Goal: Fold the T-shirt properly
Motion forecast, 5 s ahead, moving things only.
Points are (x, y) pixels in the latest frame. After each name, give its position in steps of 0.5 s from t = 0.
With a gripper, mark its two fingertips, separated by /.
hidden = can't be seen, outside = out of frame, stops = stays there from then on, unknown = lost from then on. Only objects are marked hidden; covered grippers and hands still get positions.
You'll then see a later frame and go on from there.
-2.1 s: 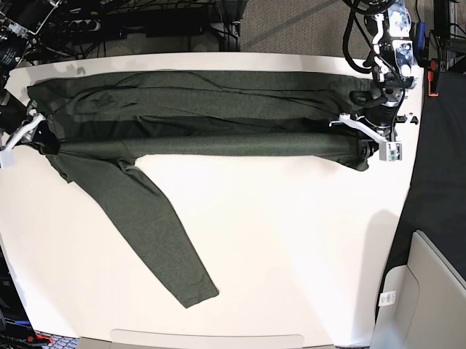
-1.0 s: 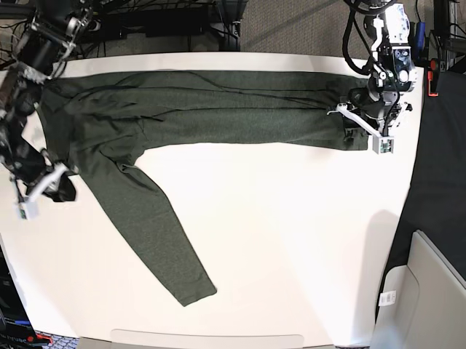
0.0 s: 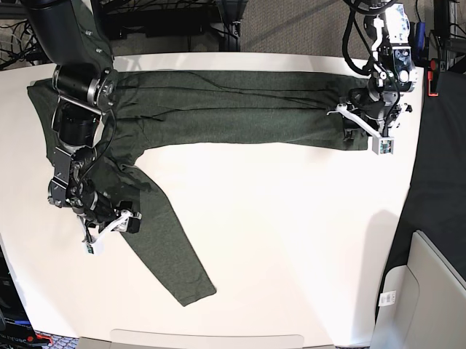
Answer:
dark green long-sleeved T-shirt: (179, 135) (182, 134) (188, 124) (194, 118) (194, 118) (194, 118) (194, 118) (194, 118) (194, 117) (194, 115) (192, 113)
robot's left gripper: (365, 132)/(347, 133) (365, 132)/(347, 133) (366, 132)/(348, 133) (365, 132)/(346, 133) (365, 131)/(346, 132) (364, 131)/(346, 132) (360, 128)/(342, 129) (377, 134)/(352, 138) (410, 139)/(387, 148) (415, 138)/(392, 147) (415, 137)/(392, 146)
robot's right gripper: (140, 222)/(125, 220) (146, 197)/(145, 197) (217, 157)/(216, 157) (243, 108)/(242, 109) (245, 89)/(239, 98) (192, 146)/(183, 155) (182, 187)/(171, 193) (211, 172)/(194, 182) (235, 163)/(231, 166) (312, 154)/(311, 156) (339, 124)/(335, 140)

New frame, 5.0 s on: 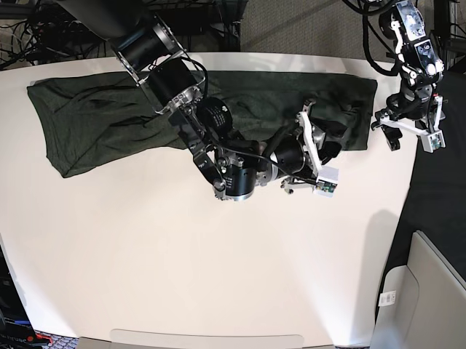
dark green long-sleeved T-shirt: (192, 113) (191, 112) (191, 112) (191, 112) (190, 112) (190, 112) (187, 112) (183, 112) (171, 113) (153, 114) (139, 114)
robot's left gripper: (415, 137)/(392, 146) (406, 128)/(380, 134) (399, 130)/(371, 131) (391, 128)/(364, 129) (378, 117)/(353, 120) (366, 113)/(343, 114) (337, 112)/(333, 111) (338, 121)/(335, 120) (308, 138)/(305, 136) (245, 142)/(242, 139) (194, 126)/(191, 123)
robot's right gripper: (339, 124)/(335, 140) (248, 171)/(239, 183) (174, 162)/(163, 174) (161, 162)/(151, 173) (161, 162)/(151, 173) (162, 162)/(151, 174) (148, 162)/(137, 173) (101, 152)/(89, 161) (77, 134)/(64, 142) stops

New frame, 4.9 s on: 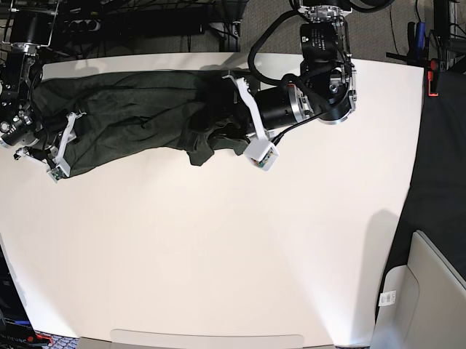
dark green long-sleeved T-shirt: (138, 114) (139, 114) (141, 114) (141, 114) (141, 114) (141, 114) (141, 114) (146, 116) (170, 125) (185, 135) (186, 135)
robot's left gripper: (197, 128)/(194, 124) (197, 134)/(187, 122) (260, 140)/(249, 130) (276, 117)/(263, 113) (261, 113)/(249, 109) (263, 114)/(252, 111) (254, 109)/(244, 106) (245, 113)/(243, 111) (277, 144)/(273, 143) (287, 155)/(283, 153) (298, 159)/(294, 157)
robot's right gripper: (76, 134)/(63, 143) (78, 136)/(66, 144) (78, 138)/(65, 146) (82, 138)/(69, 145) (83, 137)/(70, 145) (82, 137)/(69, 145) (82, 137)/(69, 145) (82, 138)/(69, 145) (79, 137)/(66, 144) (69, 123)/(56, 128) (93, 125)/(80, 131)

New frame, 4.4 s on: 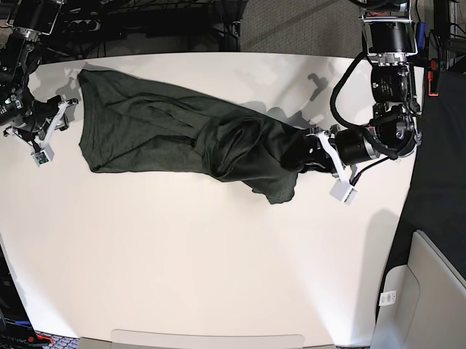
dark green long-sleeved T-shirt: (185, 135) (186, 135) (186, 135) (186, 135) (187, 135) (198, 136) (193, 131) (199, 130) (232, 138) (238, 137) (243, 136)
robot's left gripper: (289, 162)/(285, 160) (294, 154)/(290, 152) (302, 160)/(298, 158) (294, 157)/(289, 155) (291, 151)/(287, 149) (290, 151)/(286, 148) (289, 141)/(285, 139) (283, 130)/(279, 127) stops
robot's right gripper: (67, 121)/(54, 127) (87, 126)/(74, 131) (96, 109)/(83, 113) (97, 105)/(73, 110) (124, 116)/(100, 119) (146, 123)/(140, 124) (116, 130)/(114, 130) (129, 154)/(128, 154) (235, 168)/(233, 168) (287, 134)/(285, 136) (303, 126)/(292, 140)

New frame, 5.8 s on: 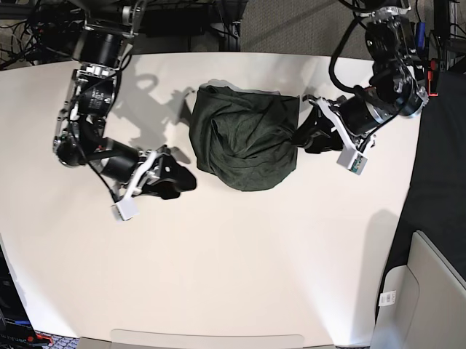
robot's left gripper: (306, 145)/(295, 138) (274, 135)/(263, 131) (288, 140)/(276, 138) (266, 126)/(254, 121) (276, 134)/(264, 128) (263, 126)/(251, 119) (272, 128)/(261, 121) (271, 125)/(267, 123) (308, 124)/(304, 123) (325, 141)/(310, 139) (290, 157)/(272, 152)
robot's right gripper: (193, 179)/(179, 187) (171, 177)/(157, 184) (171, 178)/(158, 184) (171, 181)/(158, 187) (170, 182)/(156, 188) (170, 182)/(157, 188) (170, 182)/(157, 188) (170, 182)/(157, 188) (171, 184)/(157, 190) stops

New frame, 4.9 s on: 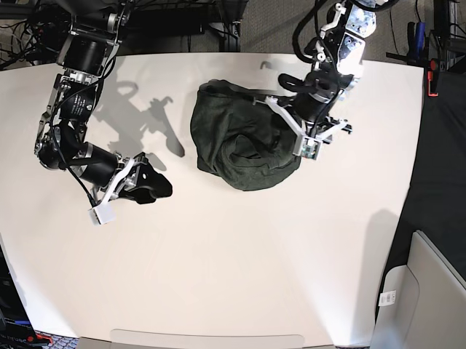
robot's left gripper: (294, 152)/(276, 147) (285, 161)/(268, 155) (276, 160)/(260, 153) (308, 153)/(305, 152) (312, 118)/(310, 118) (315, 102)/(312, 102) (329, 109)/(318, 108) (333, 127)/(322, 126) stops
robot's right gripper: (170, 186)/(157, 193) (173, 185)/(159, 191) (173, 185)/(159, 191) (172, 185)/(159, 191) (174, 184)/(161, 190) (218, 213)/(202, 223) (290, 220)/(279, 241) (299, 178)/(296, 202) (280, 168)/(280, 191) (286, 151)/(286, 173) (274, 151)/(273, 162)

